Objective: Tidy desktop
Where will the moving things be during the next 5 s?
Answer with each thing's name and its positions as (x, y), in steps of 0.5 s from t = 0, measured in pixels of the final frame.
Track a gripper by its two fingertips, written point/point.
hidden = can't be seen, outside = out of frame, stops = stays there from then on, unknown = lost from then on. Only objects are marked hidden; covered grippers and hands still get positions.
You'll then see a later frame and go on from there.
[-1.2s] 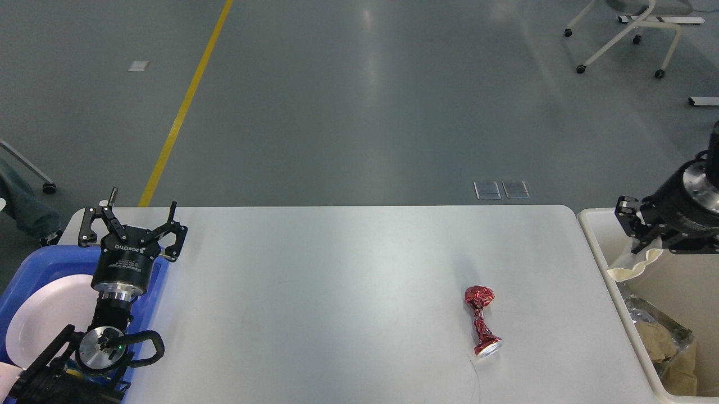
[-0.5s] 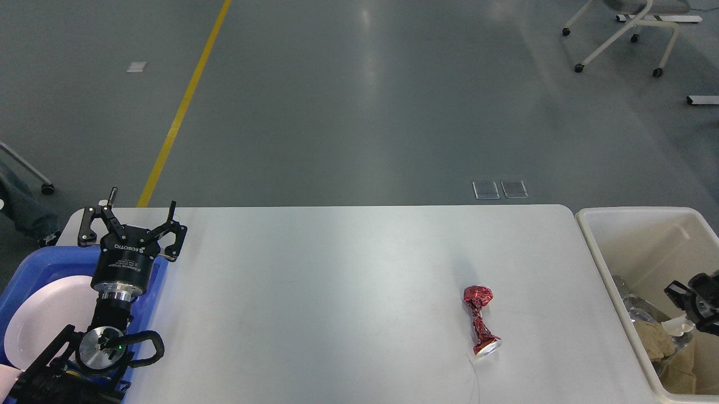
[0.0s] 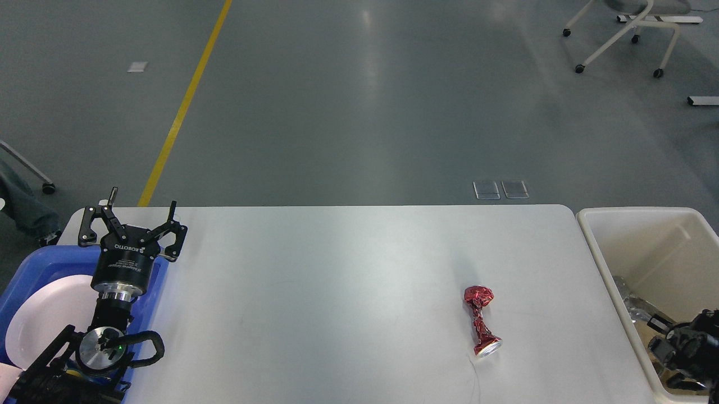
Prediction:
robot's right gripper: (683, 334)/(692, 339) (667, 313)/(715, 343) (666, 310)/(714, 340) (628, 242)/(680, 260) (554, 173)/(616, 167) (522, 222)/(593, 213) (523, 227)/(589, 222) (495, 275)/(548, 277) (477, 305)/(521, 310) (466, 317)/(500, 322) (483, 325)/(483, 325)

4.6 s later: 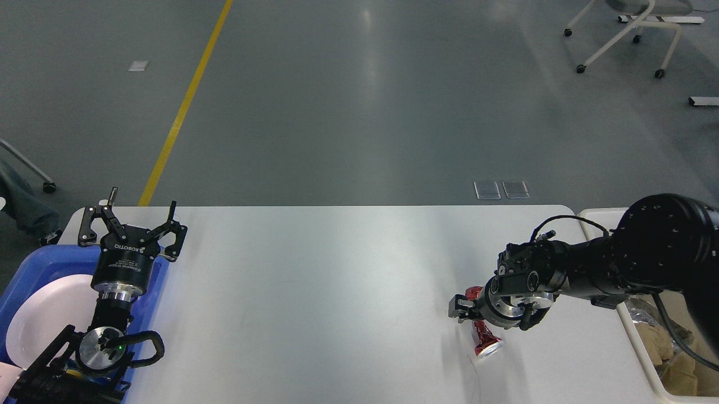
crushed red can: (483, 321) (484, 323) (488, 327) (534, 299) (590, 271) (661, 269) (687, 316) (689, 313) hidden hidden hidden
robot's right gripper: (467, 318)/(498, 322) (483, 325)/(483, 325) (484, 328)/(484, 328) (519, 253)/(519, 253) (546, 248)/(546, 248) (688, 258)/(688, 258) (683, 319)/(683, 319) (673, 322)/(694, 334) (661, 312)/(709, 341) (649, 231)/(677, 268) (587, 159)/(570, 199)

